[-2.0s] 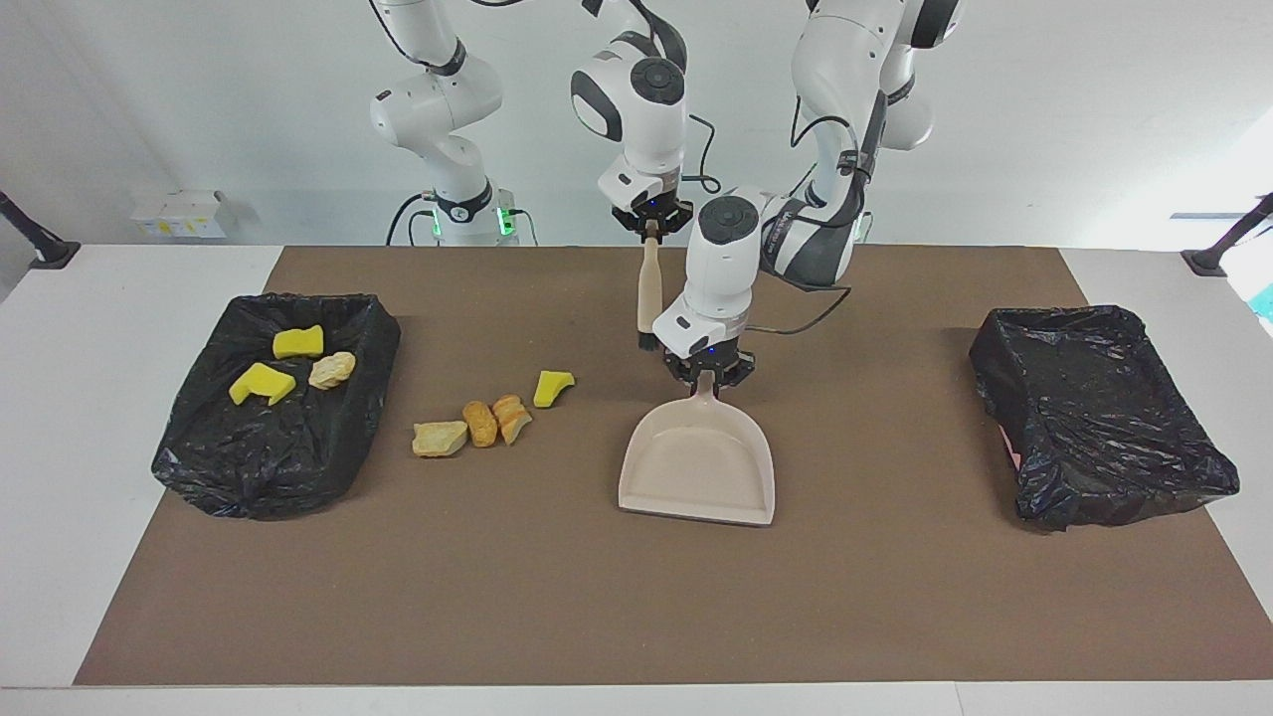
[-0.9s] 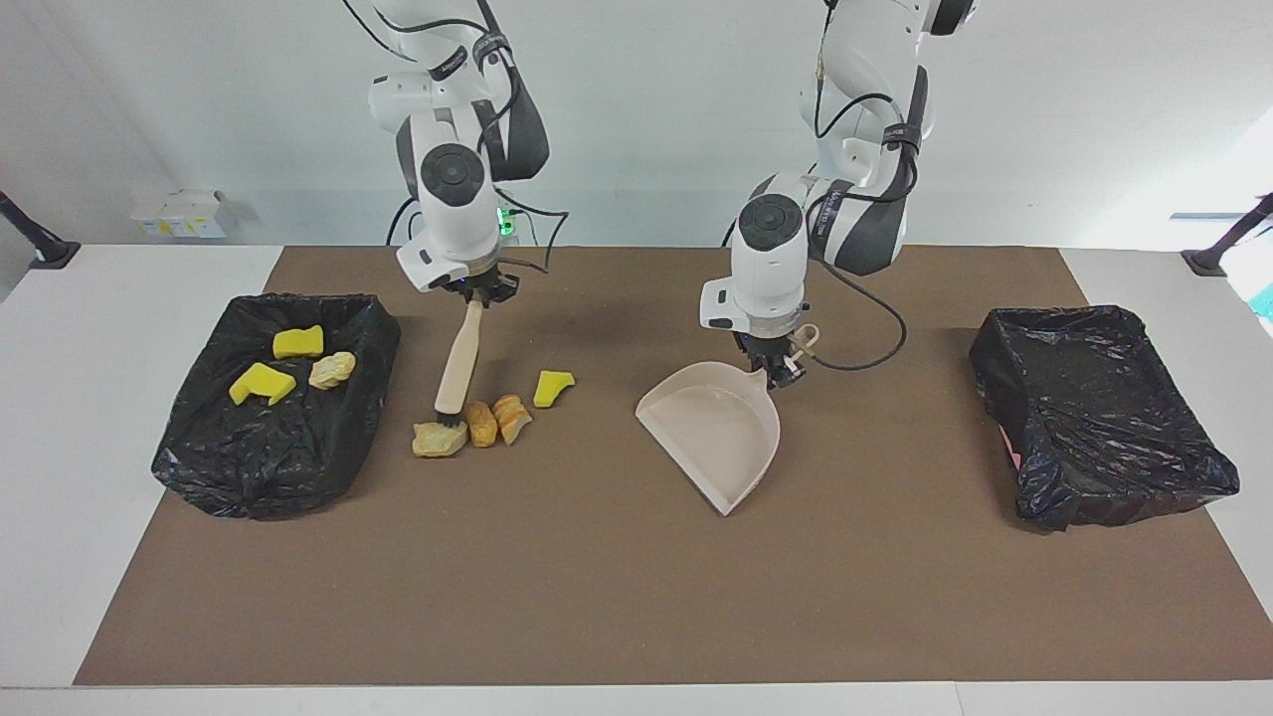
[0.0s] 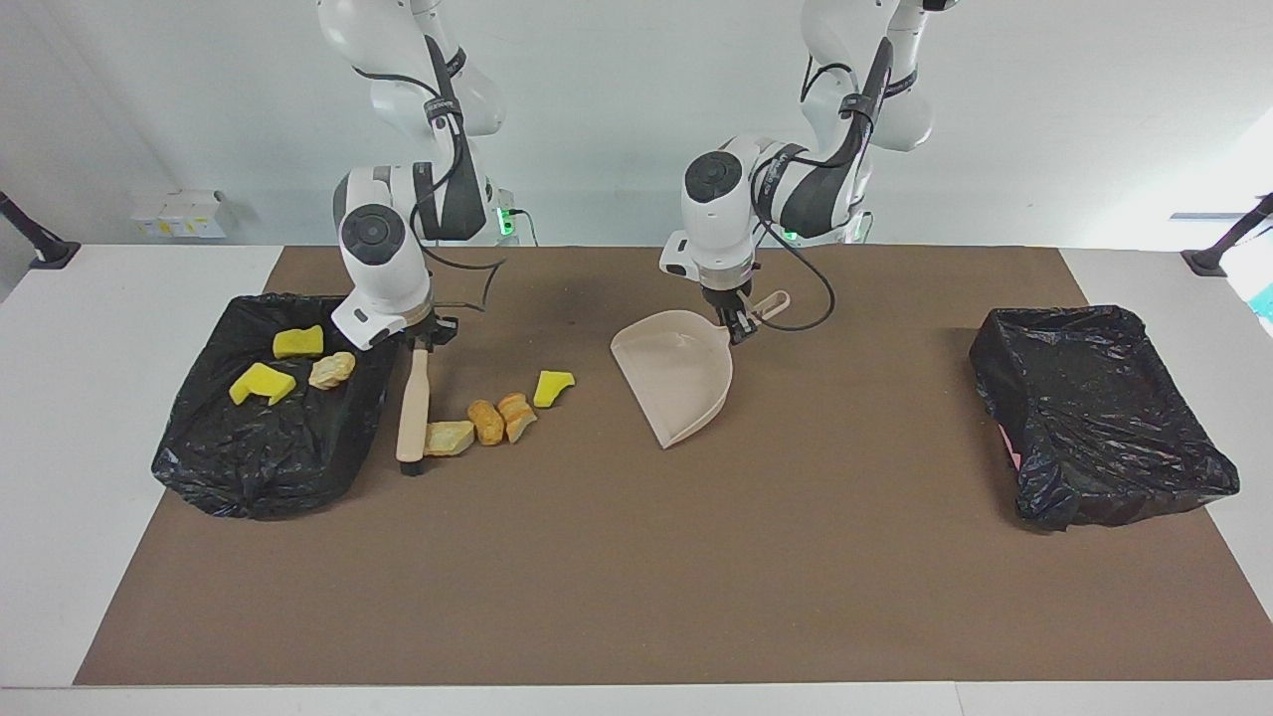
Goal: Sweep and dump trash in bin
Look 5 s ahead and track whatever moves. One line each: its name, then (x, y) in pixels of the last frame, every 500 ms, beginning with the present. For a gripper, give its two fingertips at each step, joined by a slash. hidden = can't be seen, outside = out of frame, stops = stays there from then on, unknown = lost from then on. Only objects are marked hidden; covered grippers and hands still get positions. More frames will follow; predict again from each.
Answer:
beige hand brush: (414, 408) (505, 392) (597, 378) (632, 363) (598, 343) (559, 323) (538, 297) (562, 306) (618, 320) (636, 314) (592, 303)
yellow sponge piece: (553, 386) (578, 347) (586, 338) (589, 338) (589, 338) (589, 338) (589, 338) (589, 338) (646, 350) (664, 354) (674, 361)
small striped croissant: (517, 416) (579, 383) (625, 359) (650, 338) (650, 340) (651, 338) (652, 328) (652, 326) (656, 326) (676, 326) (688, 333)
brown bread roll: (485, 422) (565, 398) (630, 381) (673, 372) (676, 374) (676, 372) (676, 362) (676, 360) (686, 362) (700, 368) (713, 375)
pale bread chunk: (448, 438) (537, 422) (627, 408) (681, 400) (684, 402) (684, 400) (684, 390) (682, 388) (682, 388) (682, 390) (692, 398)
robot's right gripper: (415, 348)/(430, 348) (498, 337)/(512, 336) (588, 327)/(601, 327) (628, 315)/(642, 313) (588, 285)/(602, 284) (554, 264)/(568, 263) (535, 239)/(549, 240) (562, 256)/(574, 256) (620, 268)/(632, 267) (640, 263)/(652, 262) (587, 247)/(600, 247)

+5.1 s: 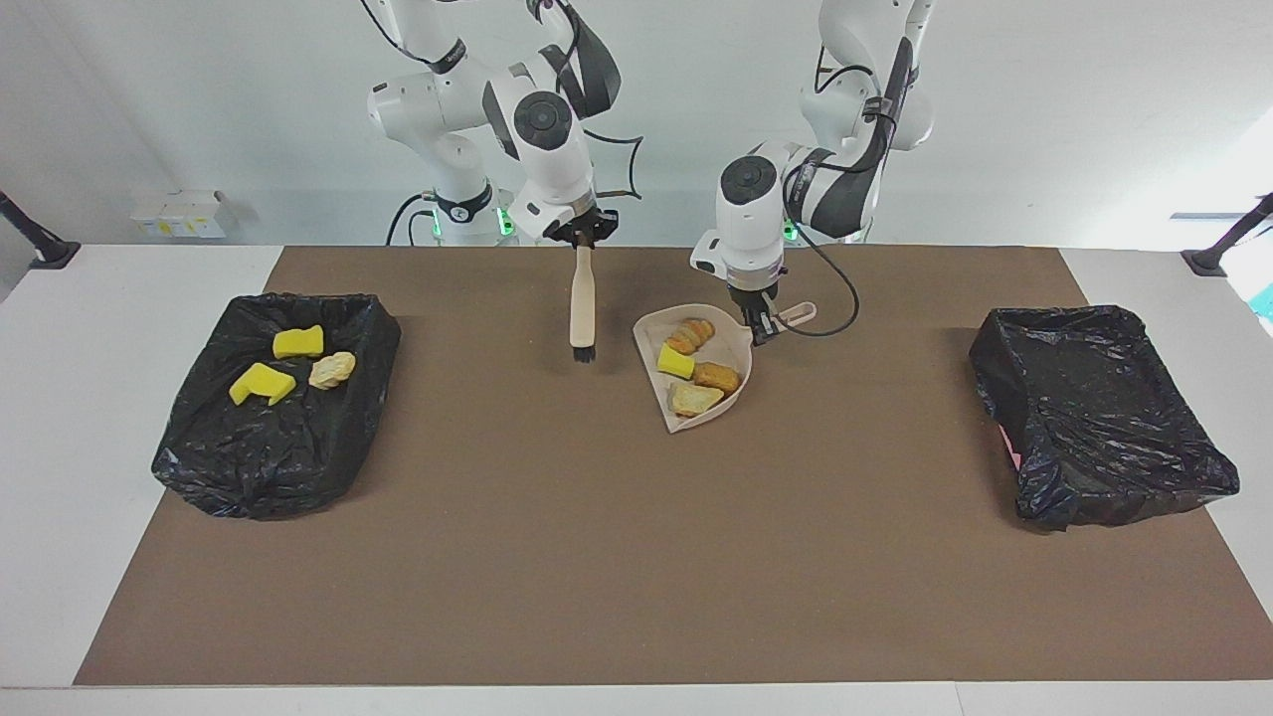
beige hand brush: (583, 300) (589, 300) (627, 303) (667, 306) stops
beige dustpan: (700, 362) (729, 376) (825, 389) (963, 397) (1101, 402) (1187, 398) (1192, 383) (1203, 358) (1209, 333) (1181, 332) (1075, 363)
yellow sponge piece: (676, 362) (706, 378) (799, 389) (933, 397) (1068, 401) (1147, 395) (1119, 382) (1084, 371) (1086, 366) (1112, 382) (1112, 382)
small striped croissant: (690, 334) (718, 350) (806, 362) (933, 367) (1060, 371) (1147, 366) (1139, 355) (1109, 341) (1060, 348) stops
brown bread roll: (716, 376) (747, 393) (850, 407) (993, 412) (1138, 410) (1218, 402) (1173, 394) (1094, 397) (1086, 404) stops
pale bread chunk: (694, 400) (727, 417) (828, 431) (976, 439) (1123, 439) (1205, 431) (1181, 426) (1104, 429) (1074, 434) stops
robot's left gripper: (751, 331)/(758, 344) (785, 344)/(794, 358) (885, 354)/(897, 369) (1017, 350)/(1033, 364) (1163, 346)/(1186, 358) outside outside outside outside (1270, 267)/outside (1146, 302)/(1163, 319)
robot's right gripper: (578, 246)/(592, 246) (576, 247)/(590, 246) (615, 255)/(628, 253) (658, 270)/(670, 269) (640, 257)/(683, 254) (582, 254)/(636, 247) (491, 258)/(553, 244) (374, 261)/(444, 245) (296, 262)/(370, 254) (282, 256)/(354, 258) (287, 253)/(358, 255)

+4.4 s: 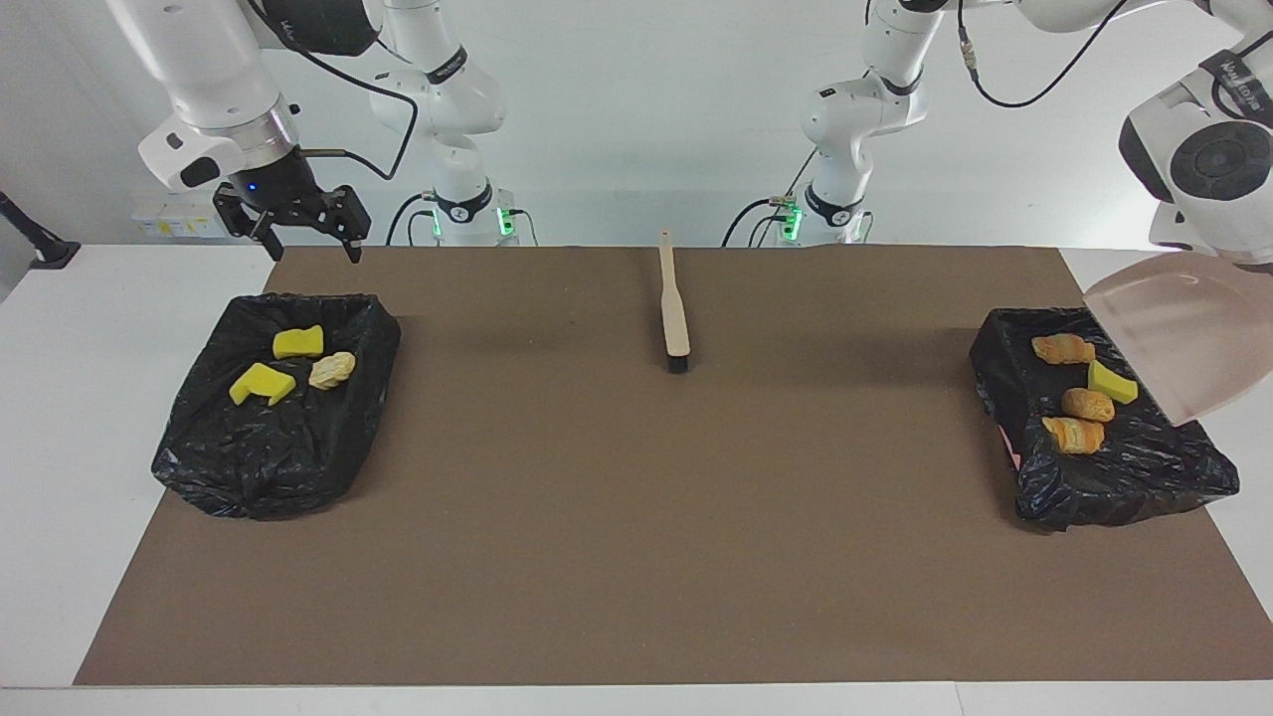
beige dustpan: (1193, 328) (1088, 359) (982, 391) (862, 430) (781, 455) (749, 481) (720, 499) (702, 500) (687, 502) stops
robot's left gripper: outside (1158, 299)/(1175, 317) (1031, 326)/(1051, 339) (869, 363)/(890, 370) (764, 391)/(784, 392) (724, 412)/(744, 411) (696, 437)/(716, 435) (677, 437)/(696, 436) (677, 439)/(697, 440) (663, 436)/(713, 439) (744, 421)/(805, 419)

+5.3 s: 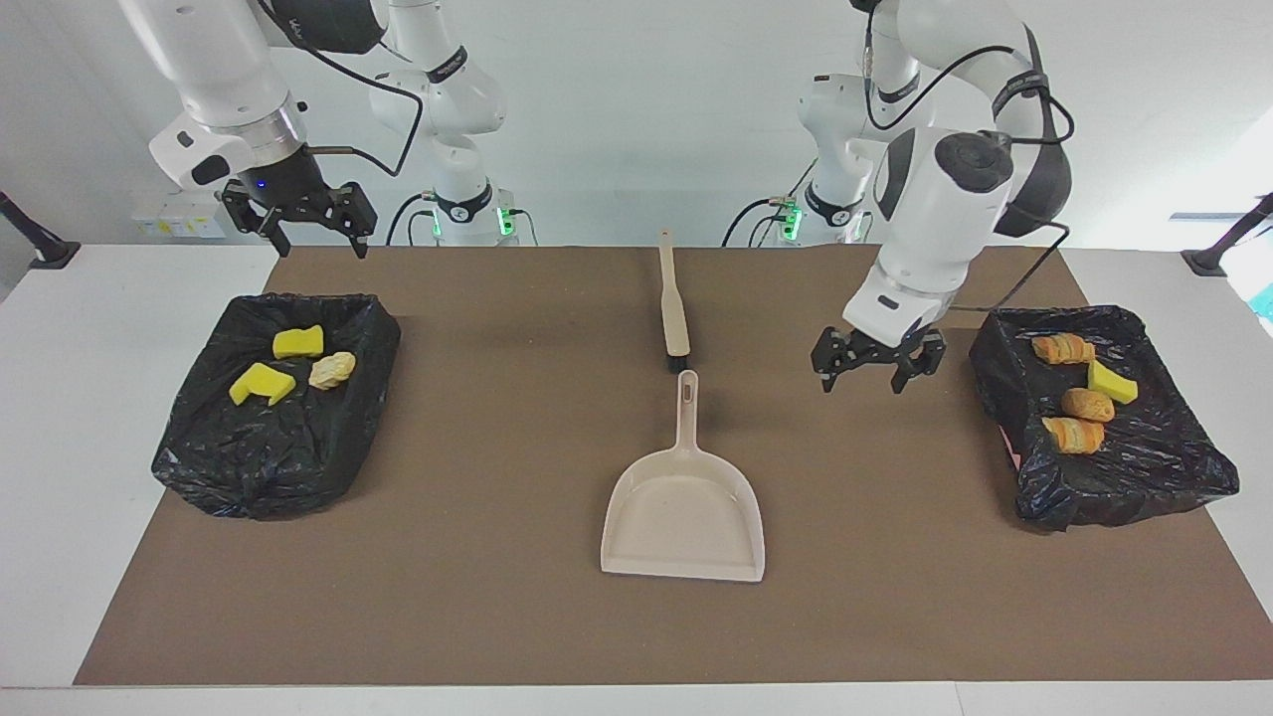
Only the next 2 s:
robot's left gripper: (830, 388)/(894, 389) (897, 316)/(961, 315) (952, 267)/(1022, 270) (985, 238)/(1058, 240) (986, 241)/(1060, 244)

